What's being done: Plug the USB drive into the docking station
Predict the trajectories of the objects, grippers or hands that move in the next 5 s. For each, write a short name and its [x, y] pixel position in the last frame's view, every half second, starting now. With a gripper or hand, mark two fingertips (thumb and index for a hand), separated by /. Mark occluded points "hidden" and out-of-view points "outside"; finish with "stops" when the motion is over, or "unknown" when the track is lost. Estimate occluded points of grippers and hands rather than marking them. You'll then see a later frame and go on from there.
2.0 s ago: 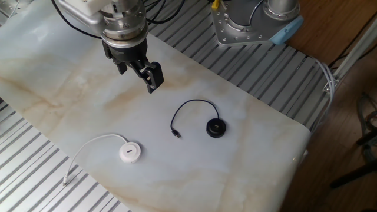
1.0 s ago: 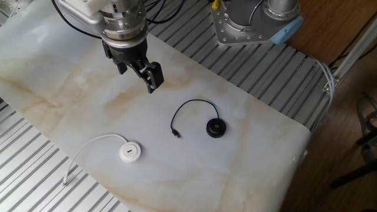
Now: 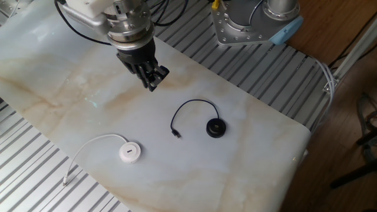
black USB hub with cable: [205, 122] [205, 122] [204, 127] [201, 147] [206, 150] [199, 127] [200, 129] [201, 127] [203, 127] [203, 125] [201, 122]
human hand: outside outside [216, 144]/[211, 128] [202, 145]/[202, 134] [190, 134]/[189, 128] [198, 107]/[202, 105] [196, 106]/[195, 110] [197, 100]/[199, 108] [197, 100]/[199, 106] [200, 97]/[200, 103] [203, 91]/[203, 97]
gripper: [151, 86]/[151, 86] [156, 89]/[156, 89] [162, 95]/[161, 95] [159, 95]/[159, 94] [153, 91]/[152, 91] [154, 89]/[153, 89] [154, 90]/[153, 90] [159, 83]/[159, 83] [164, 90]/[164, 90] [178, 118]/[178, 118] [173, 133]/[173, 133]

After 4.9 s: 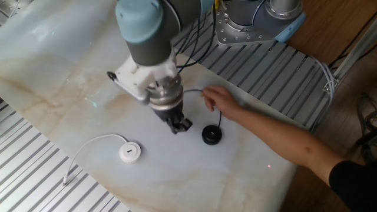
human hand: [203, 91]/[203, 97] [202, 94]/[200, 97] [200, 97]/[199, 97] [199, 100]/[199, 97] [199, 101]/[199, 98] [199, 102]/[198, 99] [198, 102]/[198, 99] [198, 102]/[198, 99] [198, 101]/[198, 98] [196, 101]/[195, 98] [190, 100]/[189, 98]
gripper: [178, 131]/[177, 130] [166, 129]/[166, 128] [157, 109]/[157, 109] [171, 92]/[170, 92] [184, 98]/[184, 98] [178, 107]/[177, 107] [172, 111]/[165, 108] [170, 113]/[158, 109] [170, 117]/[154, 111] [165, 119]/[150, 113] [163, 121]/[150, 114]

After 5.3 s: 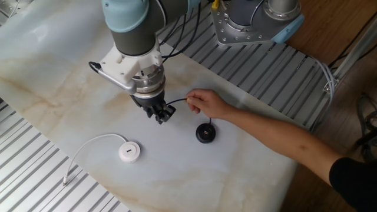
black USB hub with cable: [194, 123] [194, 124] [194, 124] [193, 124] [191, 124] [188, 126] [186, 127] [184, 128] [181, 132] [178, 135] [177, 136]
human hand: [187, 100]/[186, 97] [187, 100]/[186, 98] [187, 100]/[186, 98] [193, 104]/[190, 97] [199, 149]/[194, 140] [195, 210]/[191, 207] stops
gripper: [163, 122]/[152, 116] [163, 122]/[154, 117] [160, 119]/[159, 119] [160, 119]/[160, 119] [158, 120]/[158, 120] [151, 122]/[150, 122] [143, 124]/[143, 124] [143, 125]/[142, 125] [132, 139]/[132, 138] [129, 146]/[128, 146] [127, 148]/[127, 148]

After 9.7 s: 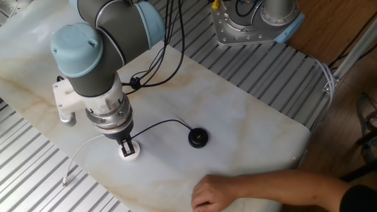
white USB hub with cable: [118, 151] [118, 150] [118, 150] [118, 151] [118, 151] [117, 152] [116, 152] [113, 153] [115, 159] stops
gripper: [129, 147]/[129, 147] [130, 146]/[130, 146] [130, 146]/[130, 146] [130, 147]/[130, 147] [130, 148]/[130, 147] [129, 150]/[129, 149] [128, 151]/[127, 150] [129, 155]/[124, 144] [130, 157]/[123, 145] [127, 159]/[120, 148] [124, 159]/[118, 150]

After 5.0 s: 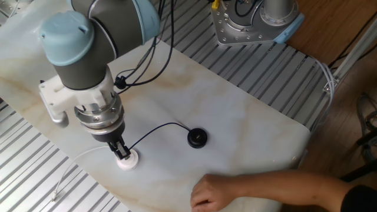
gripper: [123, 158]/[118, 150] [116, 145]/[115, 144] [118, 125]/[118, 125] [123, 115]/[119, 112] [129, 116]/[119, 108] [132, 113]/[122, 107] [128, 116]/[121, 111] [126, 119]/[121, 115] [125, 119]/[122, 116] [134, 125]/[124, 117] [128, 119]/[123, 116]

